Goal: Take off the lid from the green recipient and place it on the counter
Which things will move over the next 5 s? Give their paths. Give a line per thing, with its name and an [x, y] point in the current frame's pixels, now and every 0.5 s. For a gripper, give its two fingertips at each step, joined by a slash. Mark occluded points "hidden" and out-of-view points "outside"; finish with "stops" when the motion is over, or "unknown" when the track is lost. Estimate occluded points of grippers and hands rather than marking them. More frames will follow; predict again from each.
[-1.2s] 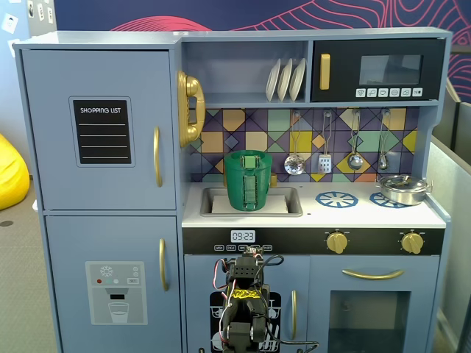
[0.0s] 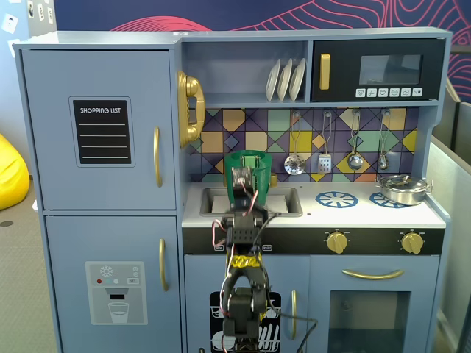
green round lid: [248, 160] [248, 160] [248, 160] [248, 160] [248, 160] [246, 153] [283, 145] [314, 155] [323, 174] [331, 194] [335, 202]
black robot gripper: [240, 199]/[249, 199] [239, 172]/[257, 172] [241, 162]/[262, 162] [243, 159]/[261, 159] [243, 159]/[257, 159] [241, 153]/[254, 153] [276, 145]/[289, 146] [305, 154]/[317, 157] [312, 173]/[325, 176] [319, 192]/[333, 196] [307, 209]/[319, 212]

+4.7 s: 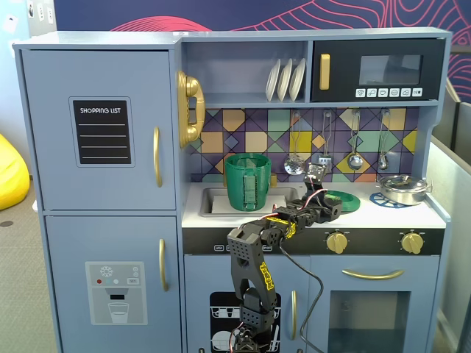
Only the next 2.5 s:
black robot gripper: [322, 200]/[336, 204] [296, 215]/[307, 217] [270, 229]/[279, 230] [244, 243]/[251, 243] [245, 250]/[251, 250] [246, 257]/[252, 257]

